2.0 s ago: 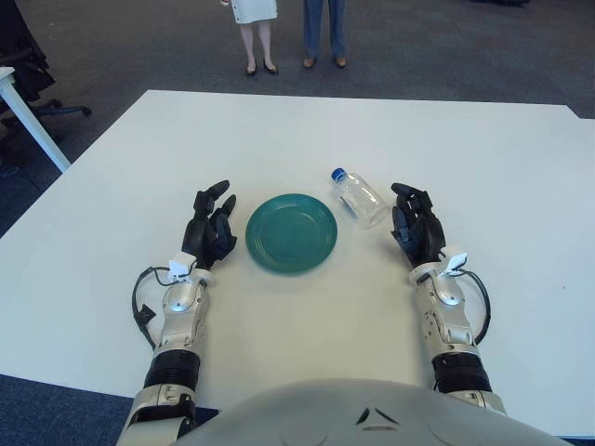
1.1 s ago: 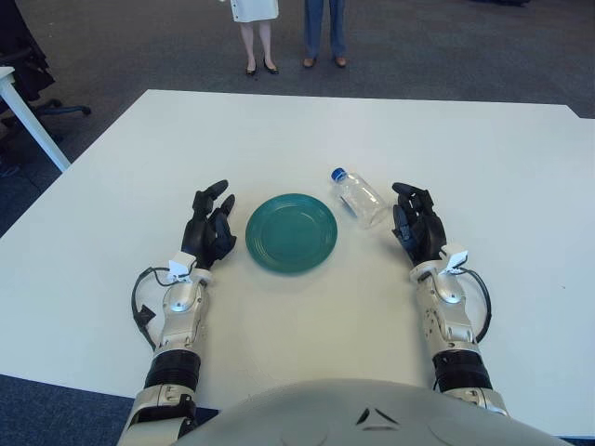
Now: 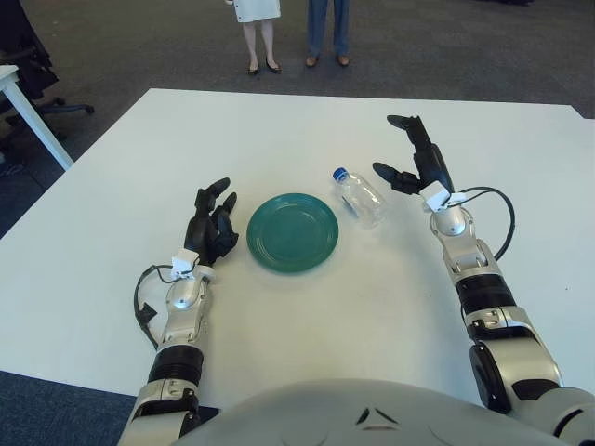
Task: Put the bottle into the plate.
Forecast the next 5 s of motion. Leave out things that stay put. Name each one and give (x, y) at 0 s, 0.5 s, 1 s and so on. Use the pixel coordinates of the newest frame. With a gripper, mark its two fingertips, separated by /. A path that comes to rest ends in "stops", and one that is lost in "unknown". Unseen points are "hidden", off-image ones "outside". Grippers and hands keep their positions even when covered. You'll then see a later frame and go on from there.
left gripper: (221, 214)/(229, 179) (224, 211)/(231, 177) (229, 209)/(236, 176) (231, 209)/(237, 176) (232, 210)/(239, 177) (233, 211)/(241, 177) (234, 212)/(242, 178) (235, 214)/(242, 181) (236, 216)/(243, 182) stops
right gripper: (374, 165)/(388, 118) (350, 169)/(364, 111) (346, 176)/(362, 114) (340, 177)/(353, 114) (341, 171)/(354, 111) (341, 169)/(355, 111) (344, 173)/(359, 116) (353, 185)/(366, 129) (361, 192)/(372, 136) stops

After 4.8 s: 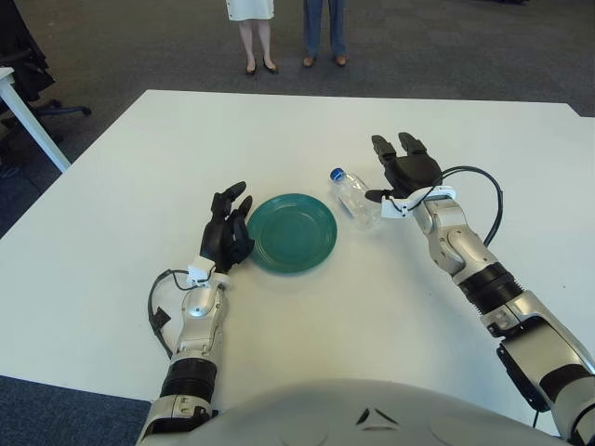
round green plate: (292, 233) (294, 233) (296, 233) (298, 233) (301, 232) (305, 232) (307, 233) stops
left gripper: (238, 217)/(244, 183) (242, 218)/(248, 184) (246, 218)/(252, 184) (250, 217)/(256, 182) (255, 213)/(260, 179) (259, 210)/(264, 177) (262, 208)/(266, 176) (265, 206)/(268, 175) (267, 204)/(270, 174) (265, 207)/(268, 176) (264, 212)/(267, 180)
right gripper: (365, 194)/(373, 137) (364, 193)/(370, 135) (362, 191)/(367, 134) (363, 190)/(369, 134) (365, 187)/(370, 132) (365, 188)/(370, 135) (357, 188)/(364, 135) (349, 188)/(357, 135) (344, 190)/(351, 137) (338, 195)/(347, 144) (342, 208)/(353, 159)

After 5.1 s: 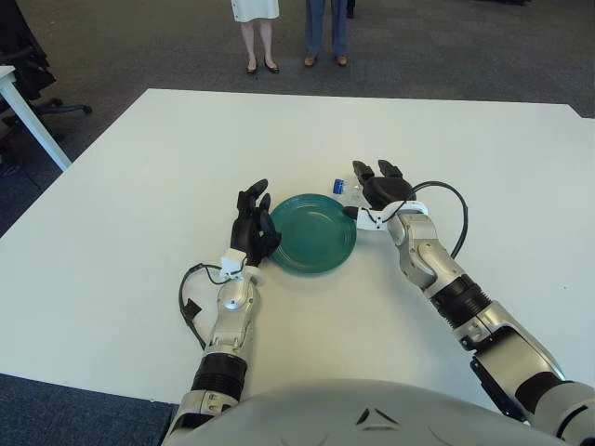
clear plastic bottle with blue cap: (368, 197) (370, 199) (371, 202) (373, 202) (376, 203) (379, 204) (382, 206) (390, 205) (402, 203) (412, 202) (415, 202)
round green plate: (311, 233) (311, 233) (311, 233) (311, 233) (311, 235) (311, 241) (311, 247) stops
left gripper: (264, 213)/(267, 180) (263, 221)/(266, 187) (261, 229)/(266, 193) (260, 231)/(265, 196) stops
right gripper: (343, 211)/(354, 162) (344, 215)/(356, 164) (344, 218)/(358, 166) (346, 218)/(359, 171) (348, 217)/(361, 176) (351, 215)/(365, 181) (355, 212)/(369, 186) (364, 213)/(375, 187) (378, 215)/(384, 186) (392, 219)/(393, 186) (404, 223)/(398, 185)

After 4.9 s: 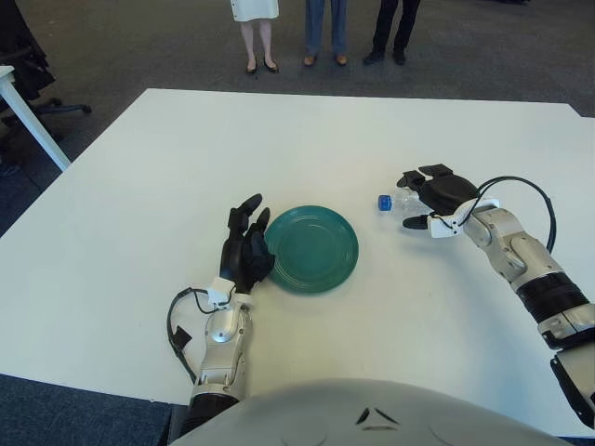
left gripper: (256, 233)/(261, 195) (257, 235)/(261, 196) (256, 236)/(260, 197) (253, 236)/(258, 197) (247, 238)/(255, 199) (245, 240)/(253, 201) (244, 239)/(252, 200) (244, 241)/(252, 200) (243, 243)/(252, 201) (242, 245)/(252, 203) (241, 249)/(252, 206)
right gripper: (403, 223)/(398, 185) (408, 224)/(397, 187) (411, 214)/(405, 184) (411, 215)/(412, 188) (406, 215)/(410, 188) (402, 213)/(405, 186) (401, 216)/(403, 188) (405, 220)/(399, 185) (409, 223)/(395, 182) (413, 227)/(396, 185) (417, 230)/(401, 194)

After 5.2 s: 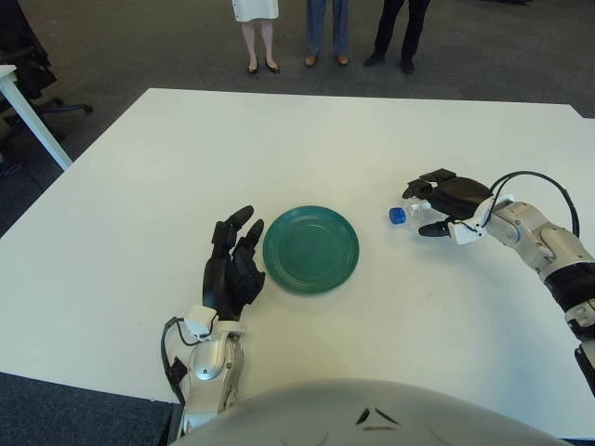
clear plastic bottle with blue cap: (425, 210) (426, 209) (424, 210) (423, 211) (424, 209) (422, 208) (423, 205) (418, 194) (414, 186) (411, 185) (388, 188)
right gripper: (418, 231)/(403, 197) (420, 231)/(411, 198) (419, 234)/(412, 198) (419, 234)/(410, 198) (421, 232)/(409, 197) (418, 230)/(407, 196) (419, 229)/(409, 193) (414, 218)/(403, 181) (411, 210)/(399, 174) (410, 211)/(396, 174) (389, 215)/(372, 177)

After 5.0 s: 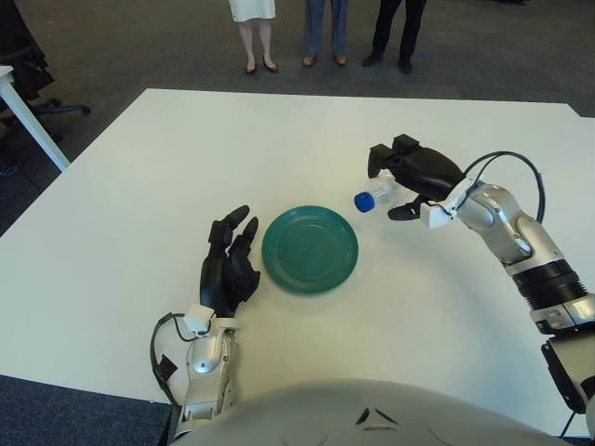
clear plastic bottle with blue cap: (388, 188) (366, 192) (338, 210) (326, 218) (323, 227) (321, 236) (321, 246) (324, 253) stops
left gripper: (237, 251)/(248, 206) (235, 247)/(245, 205) (232, 242)/(240, 203) (229, 240)/(236, 203) (229, 240)/(236, 203) (229, 240)/(235, 203) (231, 240)/(237, 203) (232, 241)/(238, 203) (235, 242)/(241, 203) stops
right gripper: (389, 215)/(372, 177) (371, 218)/(350, 181) (347, 238)/(320, 201) (337, 245)/(307, 208) (334, 253)/(303, 218) (332, 261)/(299, 227) (333, 272)/(299, 238) (335, 280)/(304, 244) (335, 280)/(306, 245) (331, 279)/(305, 243) (336, 271)/(302, 229)

